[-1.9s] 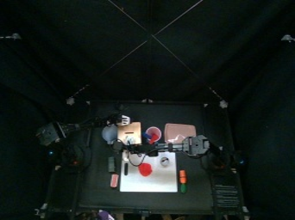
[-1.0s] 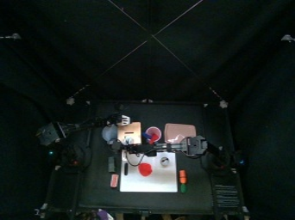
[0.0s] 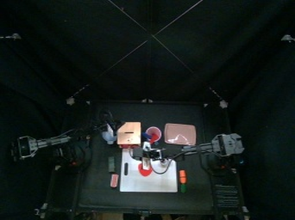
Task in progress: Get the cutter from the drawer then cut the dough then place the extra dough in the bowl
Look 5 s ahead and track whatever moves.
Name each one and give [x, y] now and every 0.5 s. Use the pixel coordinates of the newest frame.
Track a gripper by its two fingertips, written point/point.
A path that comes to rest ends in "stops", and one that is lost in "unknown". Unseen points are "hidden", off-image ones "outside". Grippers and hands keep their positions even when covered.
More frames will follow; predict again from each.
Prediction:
round metal cutter: [165, 162] [165, 162] [165, 162] [165, 162] [165, 162] [164, 162] [161, 162] [153, 166] [148, 168] stops
left gripper: [125, 122]/[125, 124] [126, 137]/[126, 139] [128, 146]/[128, 147] [129, 152]/[129, 154] stops
right gripper: [135, 157]/[135, 158] [152, 157]/[152, 160] [163, 156]/[163, 161] [171, 155]/[171, 161] [170, 156]/[169, 161] [168, 157]/[167, 160] [164, 158]/[163, 161] [155, 162]/[155, 164] [149, 164]/[149, 165] stops

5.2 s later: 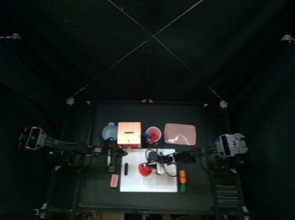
left gripper: [128, 153]/[128, 154] [128, 153]/[128, 155] [128, 153]/[128, 155] [129, 155]/[129, 160] [133, 158]/[132, 169] [138, 162]/[138, 174] [140, 164]/[141, 175] [140, 164]/[142, 175] stops
right gripper: [146, 164]/[147, 166] [148, 164]/[148, 168] [151, 164]/[150, 170] [154, 164]/[153, 171] [157, 165]/[157, 171] [154, 164]/[155, 170] [150, 163]/[151, 169] [148, 163]/[150, 169] stops

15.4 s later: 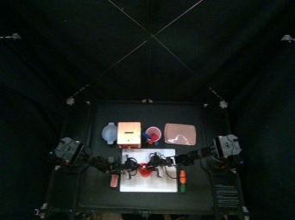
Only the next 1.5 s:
round metal cutter: [144, 168] [147, 164] [154, 162] [159, 161]
right gripper: [146, 165]/[147, 168] [148, 163]/[149, 165] [156, 159]/[156, 162] [159, 158]/[160, 162]

